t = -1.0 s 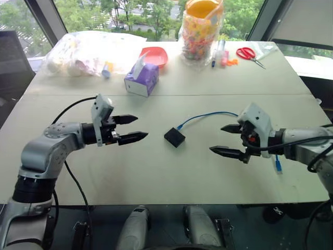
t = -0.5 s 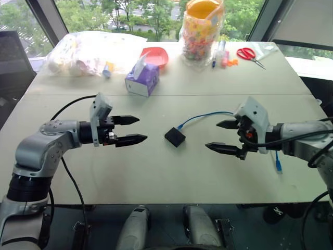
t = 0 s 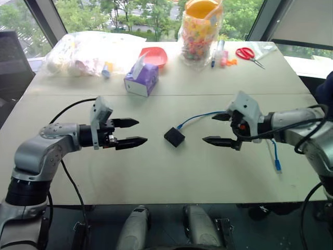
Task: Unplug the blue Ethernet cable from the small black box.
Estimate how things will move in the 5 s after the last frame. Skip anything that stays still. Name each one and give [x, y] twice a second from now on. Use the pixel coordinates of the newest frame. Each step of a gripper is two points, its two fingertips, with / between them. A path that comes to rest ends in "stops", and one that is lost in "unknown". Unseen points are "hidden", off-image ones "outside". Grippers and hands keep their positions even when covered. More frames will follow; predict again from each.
small black box: [174, 137] [174, 137] [170, 137] [167, 129] [154, 116] [150, 111] [148, 116] [146, 131] [147, 129] [149, 130] [149, 132]
blue Ethernet cable: [238, 116] [238, 116] [233, 115] [233, 117] [226, 121] [224, 121] [223, 119] [220, 124] stops
left gripper: [139, 122]/[148, 140] [133, 122]/[144, 140] [127, 117]/[140, 134] [126, 116]/[140, 134] [138, 110]/[150, 125] [146, 110]/[155, 119] [149, 117]/[155, 122] [147, 130]/[150, 138] [149, 128]/[151, 137] [150, 129]/[152, 138] [150, 131]/[152, 139]
right gripper: [211, 118]/[202, 139] [192, 118]/[188, 134] [177, 119]/[178, 133] [176, 122]/[177, 127] [166, 106]/[167, 109] [163, 99]/[164, 103] [166, 105]/[165, 117] [174, 109]/[171, 126] [165, 121]/[162, 130] [162, 125]/[160, 132] [162, 127]/[159, 133]

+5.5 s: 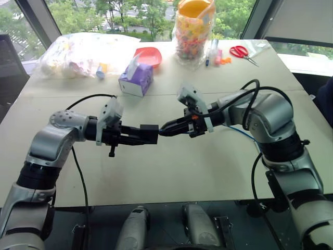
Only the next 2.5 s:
small black box: [149, 134] [144, 135] [143, 133] [149, 128] [154, 122] [158, 119]
blue Ethernet cable: [223, 125] [234, 120] [239, 114] [241, 114] [242, 114] [243, 114]
left gripper: [150, 132]/[152, 141] [145, 134]/[147, 141] [144, 131]/[146, 139] [144, 126]/[150, 136] [144, 121]/[153, 133] [139, 120]/[151, 134]
right gripper: [161, 129]/[159, 133] [175, 121]/[174, 125] [183, 110]/[182, 114] [187, 111]/[184, 117] [191, 111]/[185, 120] [198, 115]/[188, 128]

